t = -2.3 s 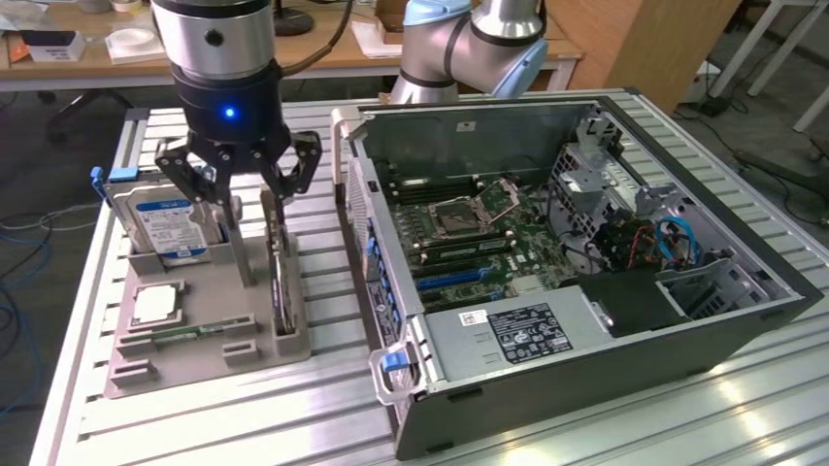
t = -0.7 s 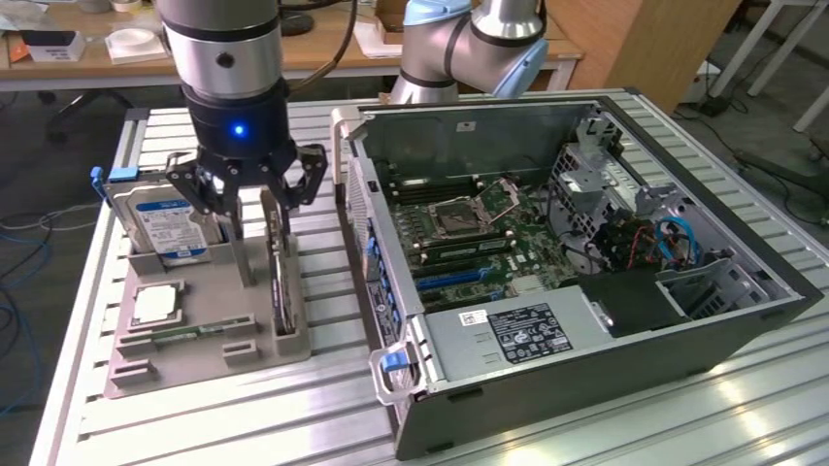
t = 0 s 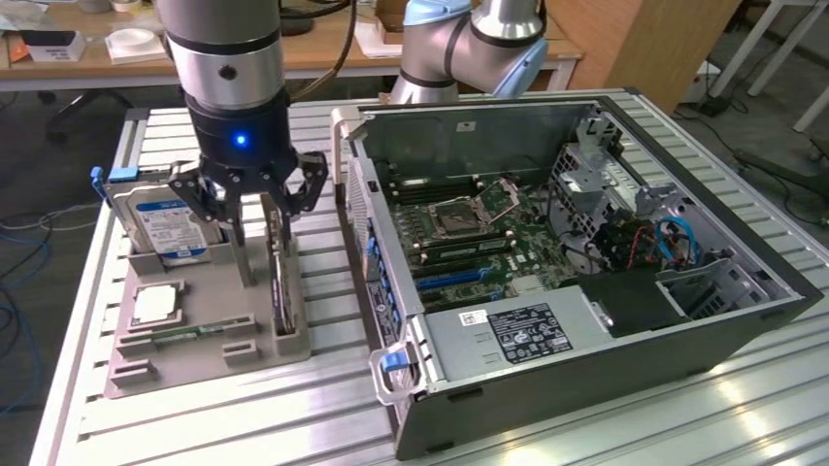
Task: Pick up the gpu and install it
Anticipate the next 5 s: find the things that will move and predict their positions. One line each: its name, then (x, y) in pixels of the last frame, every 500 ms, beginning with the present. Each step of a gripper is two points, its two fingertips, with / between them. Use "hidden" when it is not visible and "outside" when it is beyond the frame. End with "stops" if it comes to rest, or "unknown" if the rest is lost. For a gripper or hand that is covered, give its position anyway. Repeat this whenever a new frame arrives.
gripper: (285, 238)/(243, 243) (285, 243)/(244, 248) (286, 247)/(244, 252) (287, 249)/(245, 254) (287, 251)/(246, 256) (287, 254)/(247, 259) (288, 257)/(247, 262) (288, 259)/(248, 264) (289, 262)/(249, 267) (289, 266)/(250, 271) (290, 270)/(251, 274)

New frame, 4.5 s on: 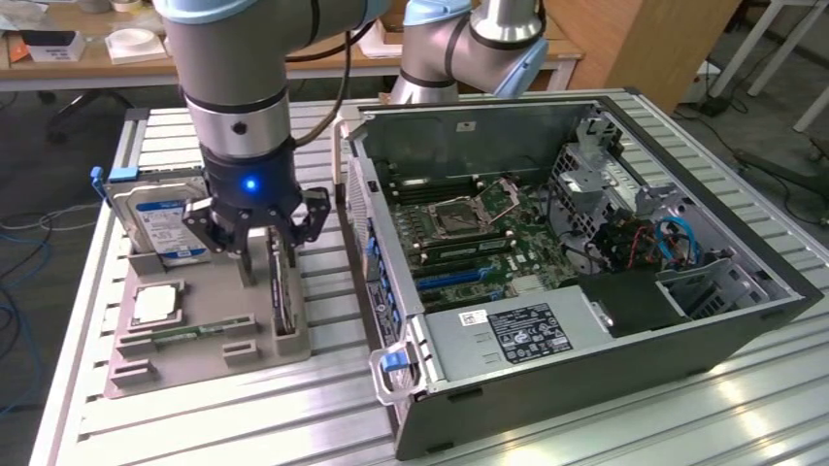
gripper: (289, 266)/(250, 271) (290, 270)/(251, 274) (291, 273)/(252, 278) (291, 276)/(252, 281) stops

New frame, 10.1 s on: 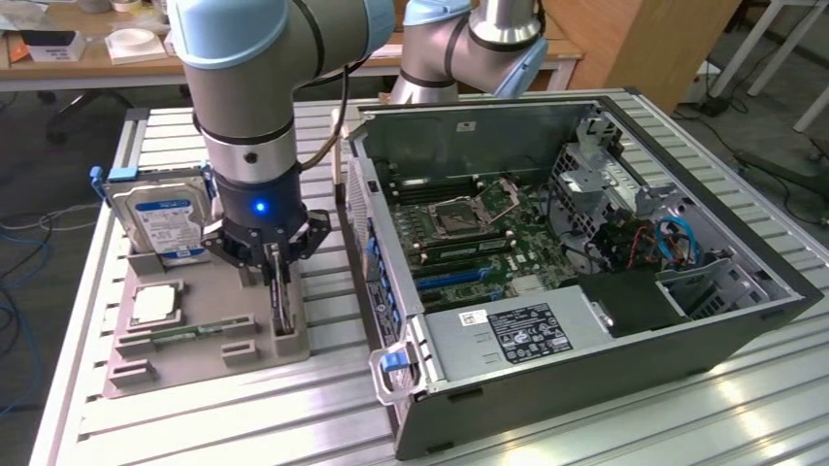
graphics card: (277, 265) (277, 265) (277, 265) (277, 265) (277, 264) (276, 261) (275, 257) (274, 254) (273, 251) stops
gripper: (284, 281)/(268, 283) (284, 281)/(268, 283) (283, 281)/(269, 283) (283, 281)/(269, 283) (283, 280)/(268, 282) (282, 274)/(267, 276) (281, 270)/(266, 272) (280, 265)/(265, 267) (280, 262)/(264, 264) stops

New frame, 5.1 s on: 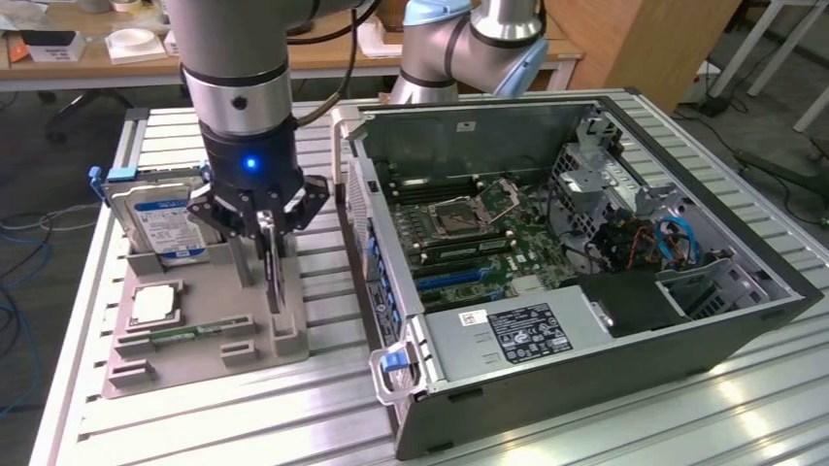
graphics card: (271, 246) (270, 243) (270, 240) (269, 237) (268, 233) (267, 229) (267, 226) (266, 222) (265, 219) (264, 215) (263, 212)
gripper: (278, 255)/(263, 257) (278, 251)/(262, 253) (277, 248)/(262, 250) (277, 245)/(261, 247) (276, 241)/(260, 243) (275, 236)/(259, 238) (274, 232)/(258, 234) (274, 228)/(257, 230) (273, 223)/(256, 225) (272, 219)/(256, 221) (272, 216)/(255, 217)

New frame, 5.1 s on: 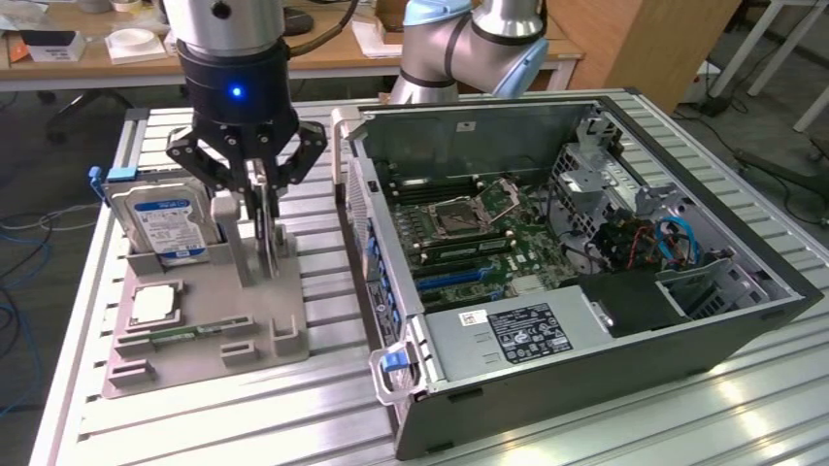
graphics card: (263, 211) (263, 208) (262, 204) (261, 200) (261, 196) (259, 192) (257, 185) (256, 180) stops
gripper: (271, 215)/(255, 217) (271, 211)/(254, 213) (270, 207)/(253, 209) (269, 203)/(252, 205) (269, 198)/(251, 200) (268, 193)/(250, 194) (266, 185)/(248, 187) (265, 179)/(247, 181) stops

